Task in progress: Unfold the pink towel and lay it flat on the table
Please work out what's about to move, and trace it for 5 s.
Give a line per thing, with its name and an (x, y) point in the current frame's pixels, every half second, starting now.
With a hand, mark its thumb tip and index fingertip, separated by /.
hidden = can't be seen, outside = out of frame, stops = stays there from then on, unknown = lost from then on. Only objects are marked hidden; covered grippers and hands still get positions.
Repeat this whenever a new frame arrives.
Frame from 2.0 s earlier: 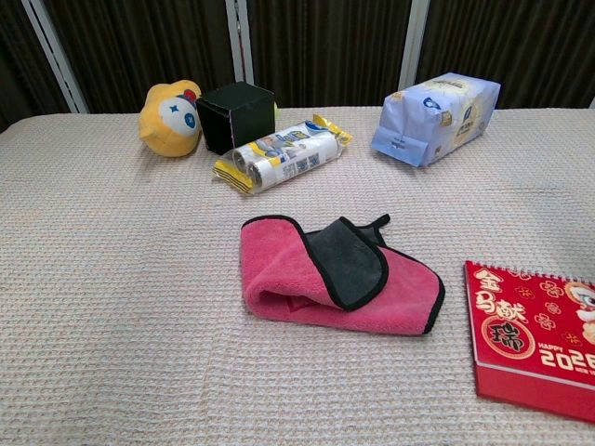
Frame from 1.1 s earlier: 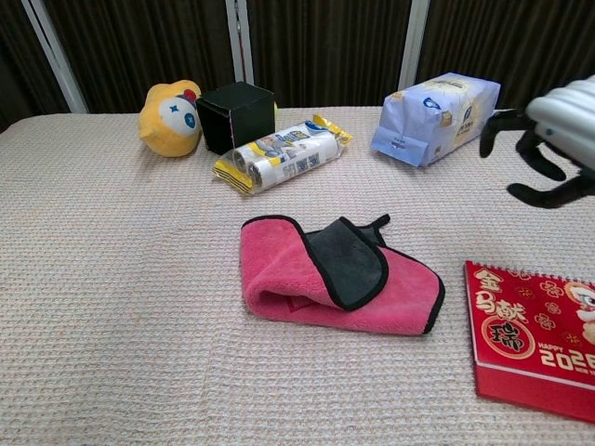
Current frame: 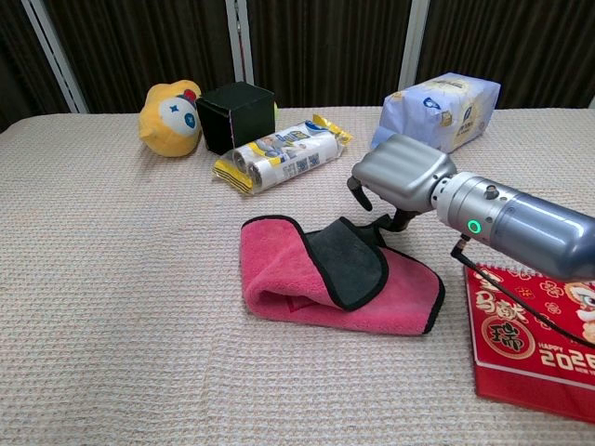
pink and grey towel: (337, 277) (337, 277) (337, 277) (337, 277) (337, 277) (341, 275) (356, 266) (382, 243) (401, 217) (400, 194) (426, 167)
right robot hand: (379, 223)/(370, 208) (386, 226)/(375, 212) (388, 230)/(378, 219) (383, 235)/(378, 228) (383, 235)/(380, 229) (389, 220)/(387, 215) (402, 193)/(403, 189) (424, 164)/(425, 160) (440, 126)/(438, 120) (435, 92)/(432, 85) outside

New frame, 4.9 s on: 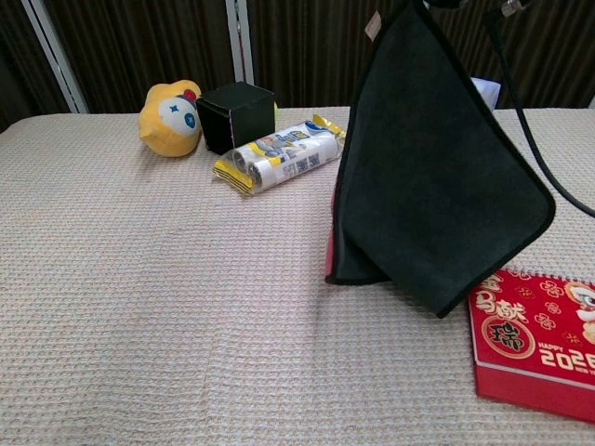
pink and grey towel: (431, 169) (403, 156) (341, 181) (338, 183) (335, 177) (336, 175) (337, 175) (338, 177) stops
left robot hand: outside outside outside outside (43, 173)/(51, 93) (97, 169)/(140, 105) (161, 162)/(200, 102) (211, 168)/(238, 108) (237, 185)/(267, 132) (249, 183)/(278, 126) (263, 184)/(287, 138)

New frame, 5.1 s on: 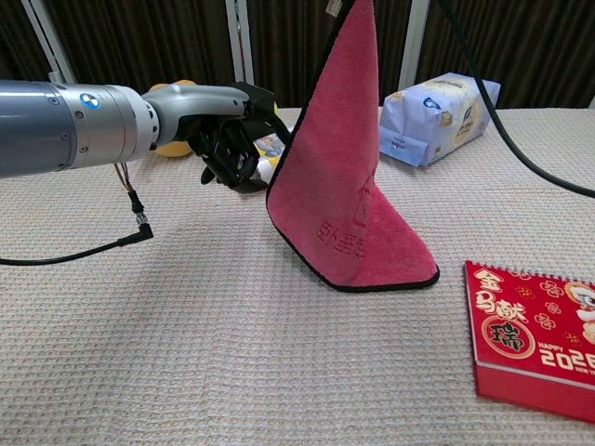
pink and grey towel: (342, 177) (343, 178) (344, 179) (343, 179) (343, 180) (344, 180) (346, 180) (343, 174) (329, 149) (318, 125) (328, 98)
left robot hand: (266, 185)/(289, 142) (288, 184)/(305, 124) (294, 182)/(311, 122) (278, 203)/(290, 153) (269, 216)/(279, 175) (272, 222)/(279, 189) (279, 217)/(281, 191) (270, 201)/(271, 177) (239, 144)/(244, 122) (239, 81)/(244, 56) (265, 21)/(268, 2)

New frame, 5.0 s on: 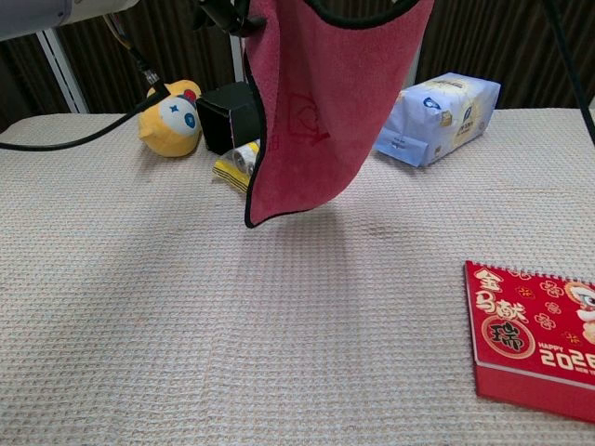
pink and grey towel: (328, 98) (341, 100) (331, 91) (357, 90) (379, 96) (387, 83) (395, 114) (403, 143) (399, 169) (394, 192) (389, 222)
left robot hand: (265, 21)/(268, 2) (260, 21)/(263, 0) (245, 17)/(250, 0) (265, 18)/(270, 0) (282, 28)/(286, 3) (300, 18)/(306, 0) (310, 67)/(320, 45) (301, 107)/(314, 83) (282, 141)/(296, 113) (269, 171)/(285, 139) (253, 213)/(273, 178)
right robot hand: outside outside outside outside outside outside (534, 4)/(535, 0) (550, 42)/(552, 36) (547, 94)/(548, 86) (548, 142)/(548, 135) (556, 198)/(554, 189)

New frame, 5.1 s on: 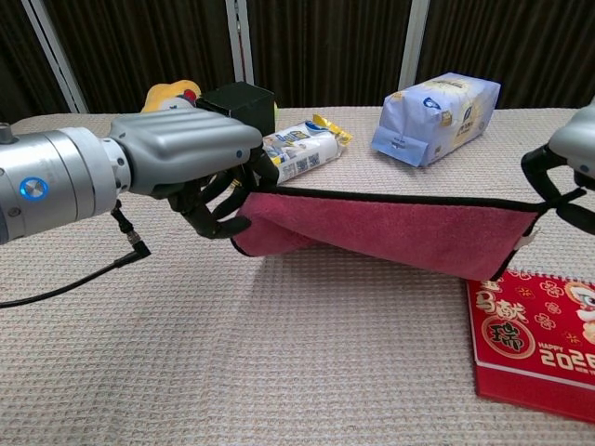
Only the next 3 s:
pink and grey towel: (388, 229) (388, 245) (391, 258) (391, 284) (387, 305) stops
left robot hand: (249, 223)/(271, 188) (253, 266)/(275, 230) (249, 291)/(271, 256) (235, 335)/(275, 282) (203, 368)/(281, 293) (186, 342)/(273, 239) (111, 299)/(179, 176)
right robot hand: (558, 210)/(556, 201) (572, 243)/(570, 232) (592, 274)/(589, 264) (593, 311)/(567, 261) (593, 302)/(564, 242) (593, 256)/(583, 188) outside

